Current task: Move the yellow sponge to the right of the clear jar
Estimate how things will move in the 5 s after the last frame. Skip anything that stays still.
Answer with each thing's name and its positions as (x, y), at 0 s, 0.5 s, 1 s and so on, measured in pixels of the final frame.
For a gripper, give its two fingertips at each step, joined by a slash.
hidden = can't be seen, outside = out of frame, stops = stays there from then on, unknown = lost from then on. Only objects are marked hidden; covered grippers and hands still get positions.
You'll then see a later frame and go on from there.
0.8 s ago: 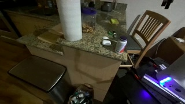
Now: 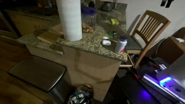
yellow sponge: (115, 21) (115, 21) (115, 21) (115, 21) (115, 21) (115, 21) (115, 21) (115, 21) (115, 20) (113, 20) (111, 20)
gripper: (167, 7)/(162, 6) (162, 7)/(158, 5) outside (142, 2)/(134, 2) (133, 12)/(126, 10) (120, 21)/(112, 19) (120, 20)/(112, 19) (122, 22)/(114, 21) (119, 22)/(112, 21) (114, 22)/(111, 21) (110, 22)/(109, 22)

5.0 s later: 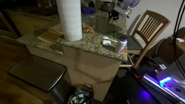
yellow sponge: (111, 20) (108, 20) (116, 13) (127, 6) (128, 6) (128, 7) (125, 6) (121, 5) (114, 11) (108, 17) (104, 19)
gripper: (110, 22)/(109, 22) (107, 23)/(106, 23) (115, 14)/(114, 12) (130, 10)/(129, 9) (132, 9)/(132, 7) (132, 10)/(131, 10) (126, 9)/(125, 9) (124, 7)/(123, 7) (114, 15)/(113, 15) (111, 21)/(111, 21) (106, 23)/(105, 23)

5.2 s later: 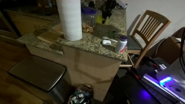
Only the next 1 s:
yellow sponge: (102, 20) (101, 22) (101, 26)

